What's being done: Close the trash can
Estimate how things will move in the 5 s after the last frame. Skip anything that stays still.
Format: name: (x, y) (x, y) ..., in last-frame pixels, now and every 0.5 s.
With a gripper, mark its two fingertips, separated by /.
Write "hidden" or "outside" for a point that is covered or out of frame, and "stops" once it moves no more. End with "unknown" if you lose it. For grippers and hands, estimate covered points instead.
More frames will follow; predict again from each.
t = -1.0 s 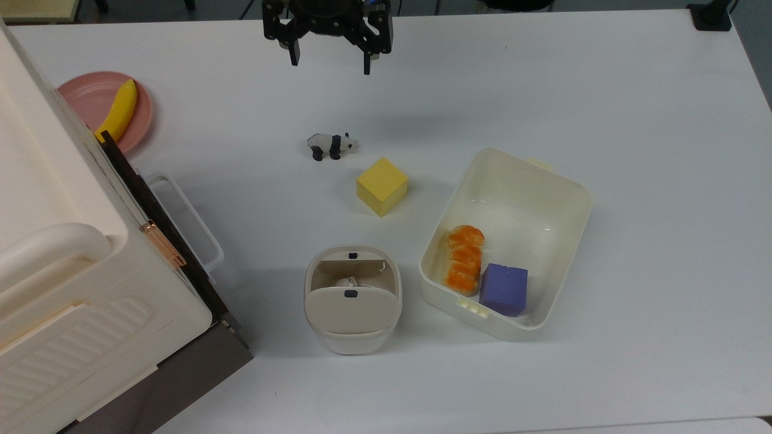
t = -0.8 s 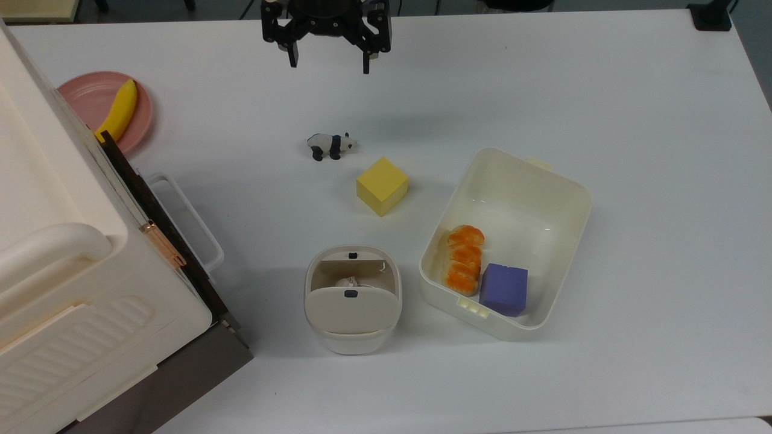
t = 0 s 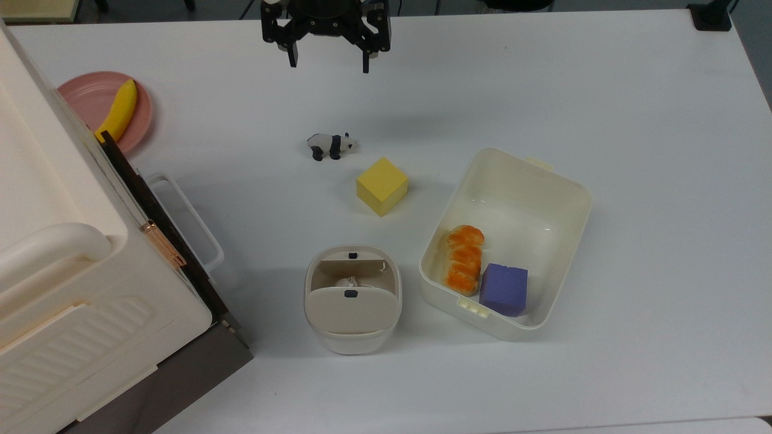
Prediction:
white trash can lid: (352, 310) (352, 310) (352, 310) (352, 310) (352, 310) (351, 297) (352, 291) stops
gripper: (299, 64)/(364, 69) (319, 74)/(345, 75) (336, 130)/(336, 130) (332, 259)/(333, 259) (350, 298)/(351, 298) (343, 293)/(344, 293) (368, 270)/(369, 270) (371, 268)/(372, 268) (345, 159)/(385, 161) (318, 46)/(382, 46) (310, 47)/(374, 47)

